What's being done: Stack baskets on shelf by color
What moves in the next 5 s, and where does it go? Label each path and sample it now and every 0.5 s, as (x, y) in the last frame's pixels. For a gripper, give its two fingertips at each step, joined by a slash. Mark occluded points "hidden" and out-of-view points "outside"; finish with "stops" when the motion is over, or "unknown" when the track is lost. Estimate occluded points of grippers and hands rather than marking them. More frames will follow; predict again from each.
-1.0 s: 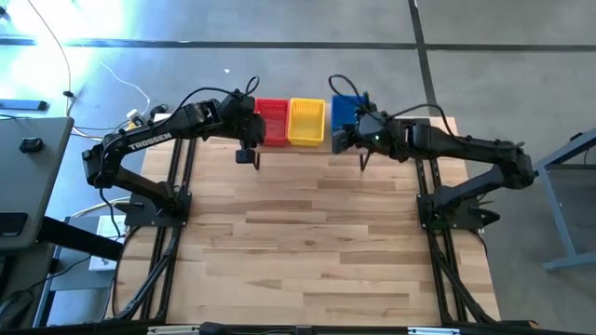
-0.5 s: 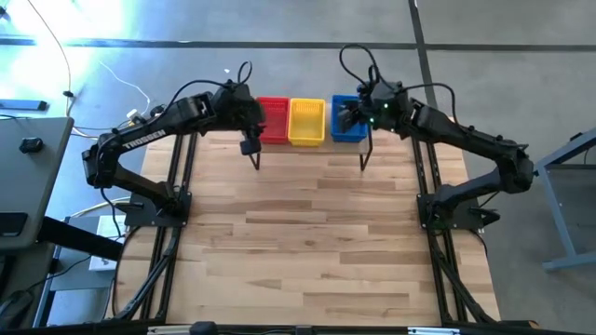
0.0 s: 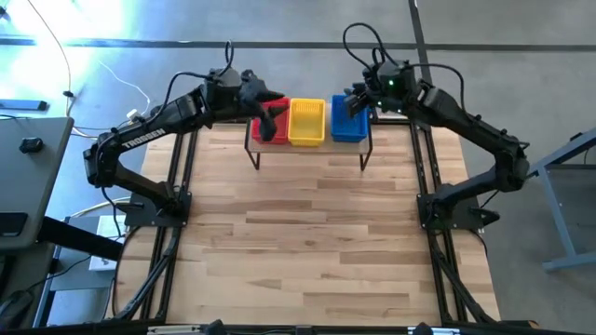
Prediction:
robot's left gripper: (283, 99)/(288, 109) (285, 99)/(290, 106) (273, 132)/(276, 140) (256, 141)/(258, 149) (253, 142)/(255, 151) (253, 142)/(255, 151) (248, 146)/(250, 155) (241, 168)/(241, 178) (229, 175)/(227, 185) (235, 185)/(233, 194) (237, 186)/(235, 195)
robot's right gripper: (343, 90)/(350, 86) (353, 104)/(360, 101) (358, 126)/(365, 123) (344, 126)/(351, 122) (342, 133)/(348, 129) (341, 139)/(347, 134) (339, 126)/(346, 121) (328, 131)/(334, 126) (325, 131)/(332, 125) (348, 115)/(354, 109) (408, 118)/(413, 111)

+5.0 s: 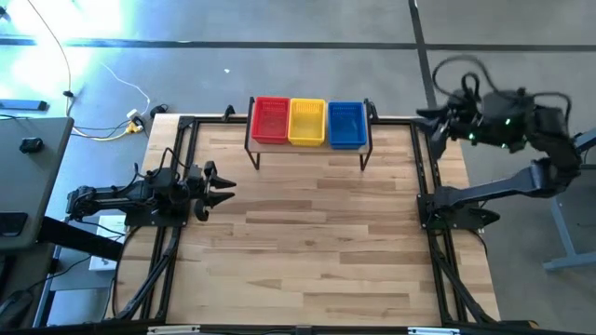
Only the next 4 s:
robot's right gripper: (408, 118)/(413, 111) (388, 155)/(390, 148) (375, 182)/(375, 175) (378, 188)/(377, 182) stops

